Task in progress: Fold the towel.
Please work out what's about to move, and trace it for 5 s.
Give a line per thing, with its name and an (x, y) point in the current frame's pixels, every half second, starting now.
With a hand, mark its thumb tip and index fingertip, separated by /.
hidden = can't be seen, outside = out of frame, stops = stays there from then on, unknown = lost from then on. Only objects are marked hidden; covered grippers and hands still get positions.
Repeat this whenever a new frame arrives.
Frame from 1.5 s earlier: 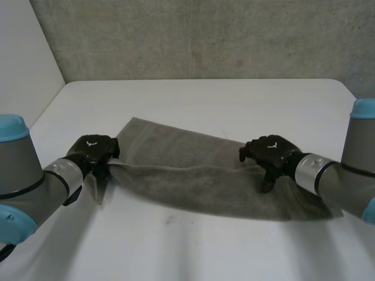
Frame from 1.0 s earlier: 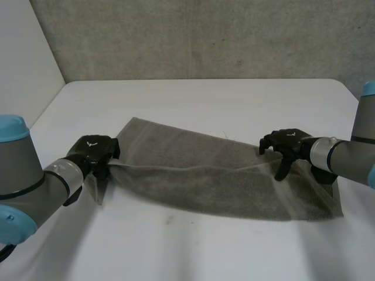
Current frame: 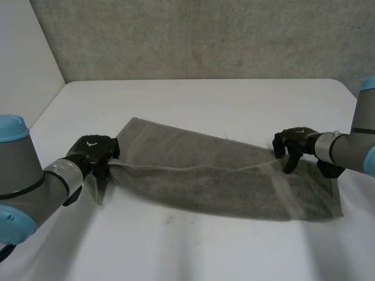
gray towel: (210, 174) (210, 174) (210, 174) (210, 174) (210, 174) (219, 157) (220, 136) (193, 123) (206, 125) (198, 131) (195, 136)
left hand: (104, 176)/(115, 159) (104, 174)/(115, 156) (104, 172)/(115, 153) (104, 172)/(115, 154) (105, 173)/(116, 156) (95, 146)/(106, 127) (81, 113)/(93, 89) (71, 83)/(83, 51) (106, 75)/(113, 58) (110, 137)/(119, 120) (107, 173)/(117, 157)
right hand: (287, 172)/(278, 157) (288, 171)/(277, 155) (290, 170)/(276, 153) (290, 170)/(277, 155) (290, 170)/(279, 157) (308, 139)/(295, 126) (336, 98)/(324, 82) (364, 52)/(358, 32) (316, 61)/(304, 47) (304, 132)/(289, 118) (304, 174)/(289, 161)

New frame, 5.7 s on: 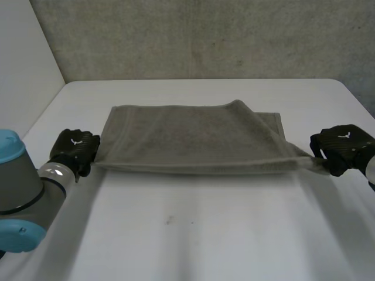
gray towel: (200, 139) (211, 156) (214, 168) (212, 155) (211, 157) (211, 157) (212, 157) (239, 160) (227, 161) (212, 161) (219, 162)
left hand: (87, 173)/(94, 159) (80, 189)/(94, 169) (104, 163)/(118, 147) (116, 135)/(125, 121) (116, 137)/(131, 101) (113, 149)/(127, 100) (115, 166)/(127, 114) (116, 171)/(129, 118) (116, 163)/(129, 110) (135, 161)/(148, 107) (158, 167)/(172, 115)
right hand: (332, 172)/(319, 157) (366, 166)/(351, 151) (343, 162)/(329, 150) (317, 134)/(306, 123) (310, 128)/(296, 95) (323, 163)/(306, 120) (324, 176)/(313, 156) (347, 133)/(338, 118) (248, 133)/(236, 122) (204, 160)/(187, 138) (267, 183)/(249, 150)

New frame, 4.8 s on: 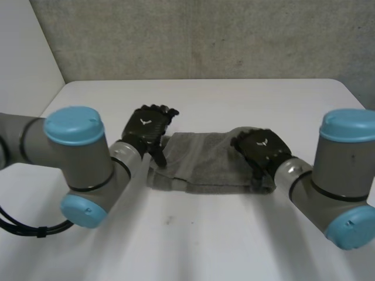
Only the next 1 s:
gray towel: (212, 161) (229, 163) (206, 160)
left hand: (162, 165)/(177, 113) (152, 171)/(164, 118) (135, 166)/(145, 111)
right hand: (256, 186)/(234, 145) (284, 179)/(271, 158) (209, 165)/(191, 161)

